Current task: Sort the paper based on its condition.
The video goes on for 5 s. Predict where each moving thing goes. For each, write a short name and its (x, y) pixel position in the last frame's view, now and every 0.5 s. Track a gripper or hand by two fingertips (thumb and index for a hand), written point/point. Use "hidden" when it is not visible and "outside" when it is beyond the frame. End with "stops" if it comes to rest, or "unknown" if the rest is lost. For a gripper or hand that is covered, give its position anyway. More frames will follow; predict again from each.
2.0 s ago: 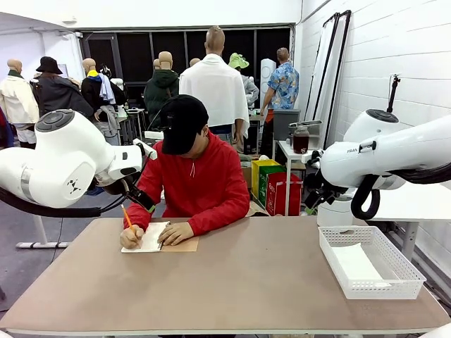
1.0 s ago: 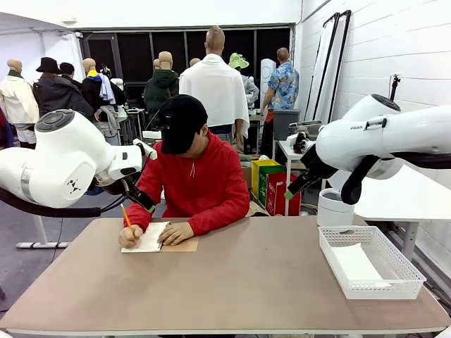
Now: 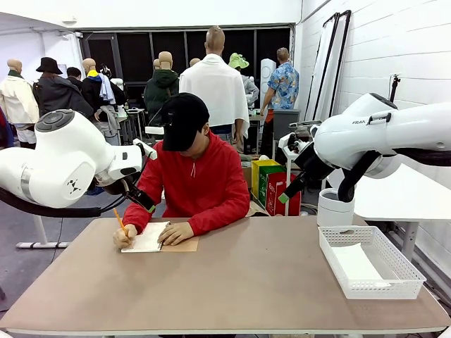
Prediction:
orange pencil: (123, 228) (120, 229) (118, 230) (118, 230) (127, 226) (161, 224) (213, 234) (212, 237) stops
hand on the left: (130, 239)/(128, 244) (128, 239)/(125, 244) (125, 240)/(123, 244) (125, 240)/(122, 244) (130, 234)/(126, 238) (143, 229)/(136, 235) (155, 243)/(143, 251) (156, 243)/(147, 248) (156, 242)/(151, 245) (158, 242)/(151, 247) (161, 240)/(153, 246)
hand on the right: (166, 227)/(158, 242) (166, 227)/(158, 242) (166, 227)/(158, 242) (166, 227)/(158, 242) (167, 223)/(160, 237) (179, 222)/(177, 232) (209, 234)/(216, 233) (207, 233)/(217, 233) (205, 231)/(218, 234) (178, 228)/(184, 236) (169, 234)/(169, 245)

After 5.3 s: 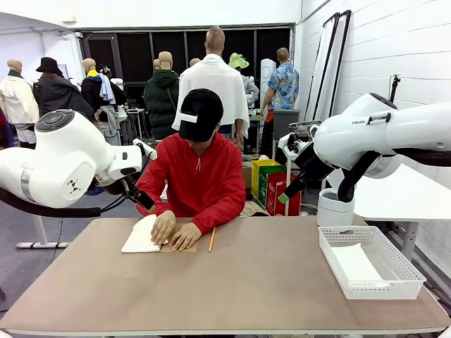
white notebook page: (149, 230) (158, 219) (166, 211) (170, 200) (169, 204) (169, 210) (174, 208) (179, 206) (183, 197) (183, 198) (183, 193)
hand on the left: (164, 239)/(156, 244) (177, 223)/(170, 228) (188, 210)/(181, 215) (191, 191)/(186, 197) (177, 196)/(172, 201) (163, 205)/(158, 209) (169, 204)/(167, 211) (176, 204)/(174, 213) (179, 194)/(179, 202) (182, 196)/(179, 208) (186, 188)/(189, 198)
hand on the right: (170, 234)/(169, 245) (173, 232)/(169, 245) (173, 232)/(169, 245) (173, 232)/(169, 245) (175, 215)/(170, 227) (178, 199)/(172, 210) (183, 206)/(179, 213) (186, 212)/(185, 215) (190, 204)/(187, 208) (186, 187)/(179, 197) (188, 185)/(180, 193)

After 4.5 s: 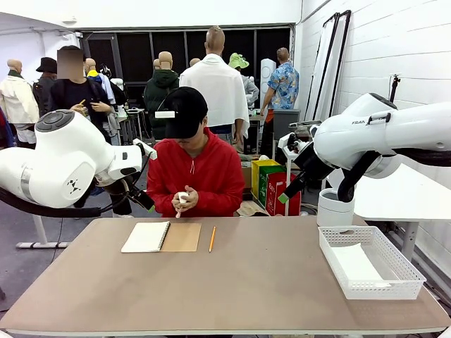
hand on the left: (182, 196)/(179, 208) (186, 188)/(189, 198) (186, 183)/(190, 194) (184, 184)/(189, 196) (182, 189)/(189, 201) (180, 190)/(187, 201) (179, 190)/(183, 200) (178, 190)/(180, 198) (182, 188)/(180, 197) (174, 186)/(168, 200) (162, 186)/(156, 197)
hand on the right: (186, 187)/(179, 197) (188, 185)/(180, 193) (189, 186)/(179, 197) (189, 188)/(178, 196) (189, 189)/(176, 191) (188, 192)/(174, 196) (186, 195)/(172, 205) (185, 198)/(170, 214) (178, 190)/(167, 199) (170, 186)/(157, 192) (183, 191)/(180, 197)

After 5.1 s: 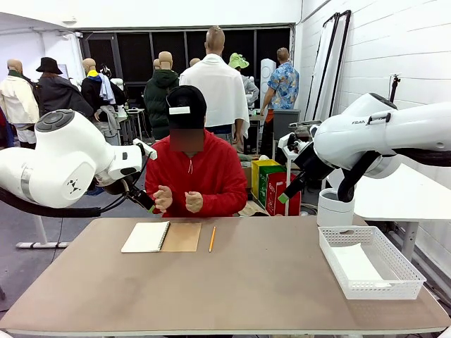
orange pencil: (212, 239) (212, 239) (212, 239) (212, 239) (211, 239) (172, 218) (147, 220) (139, 226) stops
white notebook page: hidden (237, 260) (240, 260) (245, 261) stops
right gripper: (280, 201)/(283, 196) (280, 201)/(283, 196) (278, 204)/(280, 199) (274, 209)/(275, 203) (264, 223)/(265, 215) (257, 237)/(258, 228) (256, 239)/(257, 230) (253, 248)/(254, 238) (249, 257)/(250, 247) (249, 261)/(249, 251) (249, 264)/(249, 254)
hand on the left: (160, 187)/(154, 196) (159, 205)/(154, 212) (159, 212)/(156, 218) (160, 211)/(158, 217) (165, 211)/(161, 218) (165, 210)/(156, 220) (154, 226)/(151, 232) (149, 235)/(149, 240) stops
hand on the right: (187, 193)/(186, 199) (211, 229)/(225, 241) (217, 238)/(233, 248) (210, 228)/(221, 231) (209, 225)/(215, 226) (182, 204)/(182, 214) (165, 212)/(162, 224) (163, 220)/(160, 231) stops

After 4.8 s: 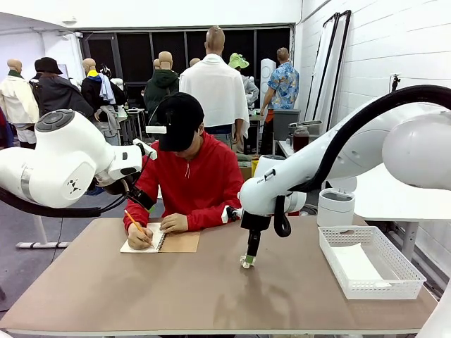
orange pencil: (140, 229) (139, 228) (138, 228) (136, 228) (135, 228) (133, 227) (132, 227) (130, 227) (128, 227) (125, 228) (123, 229)
white notebook page: (247, 261) (247, 261) (246, 261) (246, 260) (252, 242) (282, 202) (310, 188) (318, 185) (327, 183) (331, 183) (333, 184)
right gripper: (249, 263)/(249, 253) (250, 266)/(249, 255) (249, 266)/(248, 257) (248, 265)/(247, 258) (253, 248)/(252, 242) (282, 207)/(282, 201) (306, 192)/(312, 188) (312, 190)/(321, 186) (321, 188)/(332, 184) (324, 187)/(336, 183) (325, 188)/(338, 184)
hand on the left: (150, 237)/(151, 242) (149, 237)/(149, 243) (147, 237)/(147, 243) (146, 237)/(145, 243) (145, 237)/(143, 243) (143, 237)/(141, 243) (141, 237)/(139, 243) (139, 238)/(137, 243) (137, 238)/(135, 244) (134, 238)/(132, 244) (132, 239)/(129, 244)

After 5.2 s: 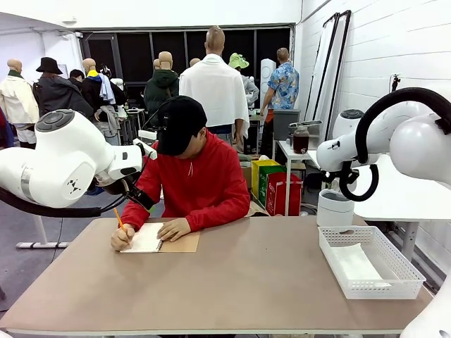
orange pencil: (123, 229) (121, 228) (118, 229) (112, 220) (159, 226) (206, 233) (215, 234) stops
white notebook page: (335, 185) (337, 188) (336, 189) (336, 199) hidden hidden hidden hidden hidden hidden hidden
right gripper: (328, 189)/(340, 186) (330, 192)/(342, 189) (329, 192)/(342, 189) (323, 192)/(352, 190) (323, 192)/(352, 190) (323, 192)/(352, 191) (317, 189)/(346, 188) (310, 187)/(338, 185) (302, 189)/(328, 186) (300, 197)/(320, 193) (300, 197)/(320, 193)
hand on the left: (131, 239)/(129, 244) (128, 239)/(125, 244) (125, 239)/(123, 244) (115, 232)/(110, 236) (131, 236)/(121, 242) (146, 240)/(132, 249) (150, 241)/(138, 249) (151, 242)/(144, 247) (153, 241)/(149, 245) (155, 243)/(150, 247) (156, 243)/(149, 251)
hand on the right: (165, 224)/(157, 237) (165, 224)/(157, 237) (165, 224)/(157, 237) (164, 222)/(157, 237) (186, 225)/(184, 235) (208, 229)/(212, 232) (212, 231)/(218, 232) (212, 232)/(218, 233) (205, 230)/(213, 232) (181, 225)/(187, 232) (166, 235)/(166, 246)

